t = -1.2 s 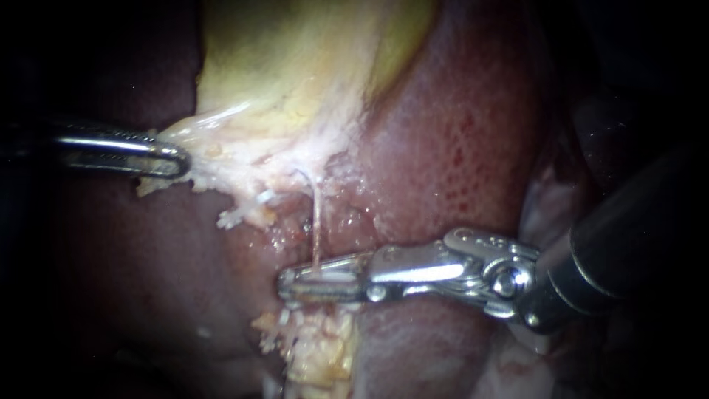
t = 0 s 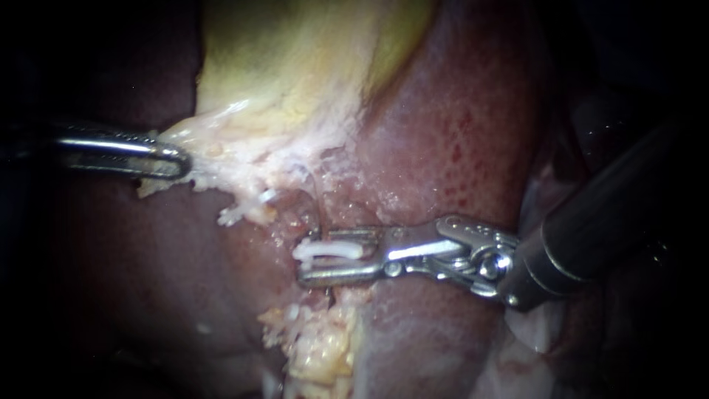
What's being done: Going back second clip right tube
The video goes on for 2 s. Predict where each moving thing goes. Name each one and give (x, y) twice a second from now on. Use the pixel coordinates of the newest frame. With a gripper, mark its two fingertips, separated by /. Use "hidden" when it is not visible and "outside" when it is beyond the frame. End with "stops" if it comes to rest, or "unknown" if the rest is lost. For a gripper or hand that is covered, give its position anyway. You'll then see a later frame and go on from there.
white surgical clip: (329, 250) (327, 252) (325, 253) (335, 251) (348, 248)
white surgical clip: (329, 269) (328, 270) (327, 272) (336, 270) (348, 267)
yellow-green gallbladder: (296, 86) (294, 88) (292, 89) (304, 88) (318, 86)
left gripper: (187, 161)/(186, 172) (185, 162)/(184, 173) (183, 163)/(182, 174) (205, 167)/(203, 178) (233, 172)/(230, 183)
right gripper: (307, 236)/(300, 279) (359, 215)/(353, 269) (411, 194)/(405, 258) (420, 191)/(416, 256) (422, 191)/(419, 258)

